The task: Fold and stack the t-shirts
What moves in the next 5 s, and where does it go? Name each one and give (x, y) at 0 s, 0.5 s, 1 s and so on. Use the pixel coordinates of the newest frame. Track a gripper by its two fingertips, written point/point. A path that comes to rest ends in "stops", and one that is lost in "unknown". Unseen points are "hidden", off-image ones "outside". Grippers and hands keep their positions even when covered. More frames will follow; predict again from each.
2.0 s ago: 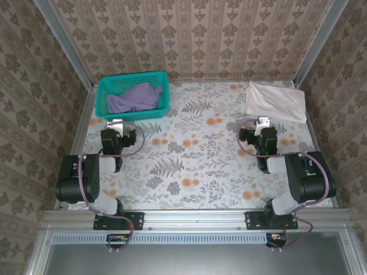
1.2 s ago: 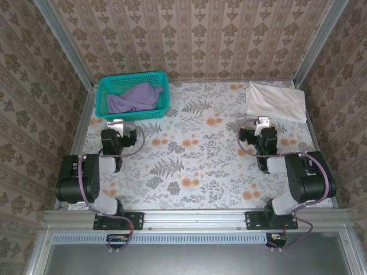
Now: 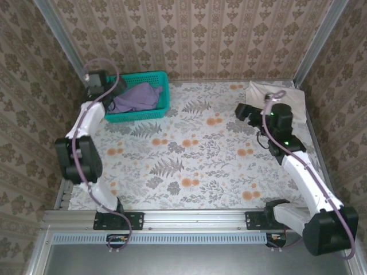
purple t-shirt: (136, 99) (136, 99) (128, 86) (119, 73) (131, 60) (193, 104) (197, 123) stops
teal plastic basket: (133, 96) (133, 96) (127, 96) (121, 95) (118, 95) (118, 95) (117, 94) (115, 89) (112, 87) stops
robot's left gripper: (104, 95)/(120, 83) (126, 110)/(140, 102) (117, 101)/(119, 100) (109, 91)/(110, 90) (123, 37)/(125, 36) (171, 95)/(185, 93) (151, 97)/(166, 98) (150, 102)/(156, 103) (142, 99)/(144, 99) (132, 93)/(148, 97) (156, 103)/(170, 103)
robot's right gripper: (239, 105)/(257, 110) (211, 137)/(229, 137) (211, 137)/(230, 140) (204, 132)/(222, 135) (206, 126)/(225, 128) (226, 122)/(244, 128) (225, 135)/(243, 142) (224, 134)/(240, 141) (222, 132)/(238, 140) (221, 132)/(238, 140) (223, 137)/(234, 143)

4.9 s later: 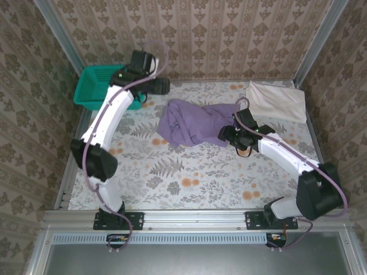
purple t-shirt: (197, 123) (197, 123) (197, 123) (197, 123) (194, 125) (196, 117) (197, 113) (194, 121) (192, 131) (190, 140) (188, 148)
robot's left gripper: (150, 86)/(165, 87) (164, 145)/(174, 141) (172, 137)/(178, 134) (177, 133)/(177, 133) (170, 113)/(170, 113) (158, 77)/(158, 77) (143, 55)/(143, 55) (161, 69)/(161, 69) (158, 60)/(158, 60) (147, 109)/(160, 100) (160, 144)/(175, 141)
robot's right gripper: (222, 136)/(234, 142) (222, 143)/(231, 148) (225, 144)/(229, 146) (220, 140)/(221, 140) (221, 120)/(222, 121) (240, 87)/(240, 87) (254, 76)/(254, 76) (248, 83)/(249, 83) (266, 73)/(266, 73) (237, 106)/(250, 111) (232, 146)/(241, 152)

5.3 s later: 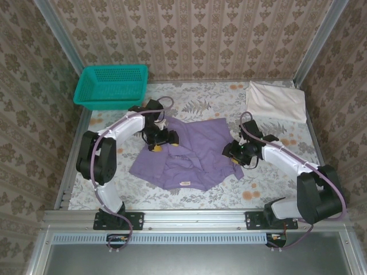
purple t-shirt: (187, 154) (187, 154) (187, 154) (187, 153) (189, 146) (188, 144) (186, 143) stops
robot's left gripper: (161, 150)/(176, 146) (172, 147)/(183, 144) (175, 145)/(175, 145) (175, 134)/(175, 134) (156, 83)/(164, 81) (162, 126)/(177, 125) (158, 163)/(166, 164) (170, 174)/(173, 174) (161, 128)/(176, 127) (147, 125)/(162, 123) (152, 123)/(160, 122)
robot's right gripper: (224, 155)/(232, 159) (224, 159)/(231, 164) (228, 160)/(228, 160) (231, 154)/(232, 155) (230, 86)/(239, 93) (235, 143)/(245, 149) (232, 146)/(232, 146) (214, 96)/(216, 97) (212, 93)/(222, 95) (233, 83)/(246, 88) (256, 81)/(270, 88)

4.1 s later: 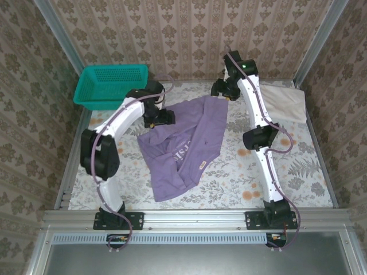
purple t-shirt: (183, 144) (183, 144) (183, 144) (183, 144) (183, 143) (188, 143) (204, 146) (199, 150) (194, 153) (193, 151) (195, 147)
robot's left gripper: (156, 126)/(171, 124) (145, 124)/(160, 122) (154, 122)/(160, 121) (155, 118)/(155, 118) (153, 117)/(153, 117) (146, 122)/(146, 122) (135, 144)/(135, 144) (120, 157)/(134, 152) (171, 114)/(177, 114) (167, 118)/(172, 119) (144, 112)/(150, 112)
robot's right gripper: (215, 96)/(226, 98) (240, 79)/(253, 84) (257, 90)/(272, 98) (214, 159)/(224, 165) (195, 166)/(201, 169) (214, 160)/(214, 160) (259, 151)/(259, 151) (256, 143)/(261, 148) (219, 119)/(222, 121) (219, 118)/(221, 119) (230, 106)/(234, 109)

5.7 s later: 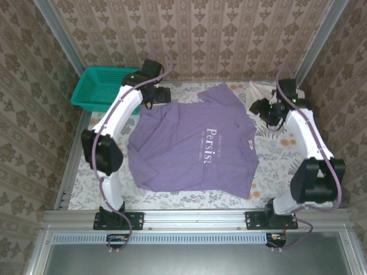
robot's left gripper: (149, 100)/(165, 99) (139, 163)/(154, 161) (145, 167)/(161, 166) (146, 170)/(159, 170) (149, 174)/(156, 175) (146, 174)/(154, 175) (151, 175)/(152, 175) (151, 174)/(151, 174) (151, 173)/(158, 174) (153, 174)/(156, 175) (153, 174)/(155, 174)
robot's right gripper: (252, 110)/(261, 117) (241, 171)/(249, 175) (243, 168)/(250, 171) (244, 169)/(246, 170) (243, 168)/(243, 168) (240, 168)/(244, 170) (244, 171)/(245, 172) (245, 170)/(252, 174) (243, 171)/(251, 175) stops

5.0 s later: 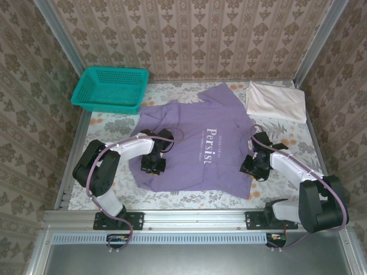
purple t-shirt: (196, 144) (196, 145) (195, 145) (195, 146) (195, 146) (195, 146) (193, 141) (191, 139) (191, 138) stops
robot's left gripper: (153, 174)/(155, 174) (153, 173)/(153, 173) (151, 173)/(151, 173) (149, 174)/(152, 174) (151, 174)/(151, 174) (143, 167)/(143, 167) (113, 165)/(113, 165) (110, 180)/(110, 180) (120, 158)/(120, 158) (122, 150)/(122, 150) (120, 148)/(120, 148)
robot's right gripper: (243, 172)/(249, 175) (243, 173)/(247, 175) (243, 173)/(246, 175) (242, 173)/(246, 175) (243, 174)/(244, 175) (241, 168)/(241, 168) (242, 149)/(243, 149) (243, 148)/(244, 149) (235, 128)/(235, 129) (233, 123)/(233, 123) (238, 121)/(238, 121)

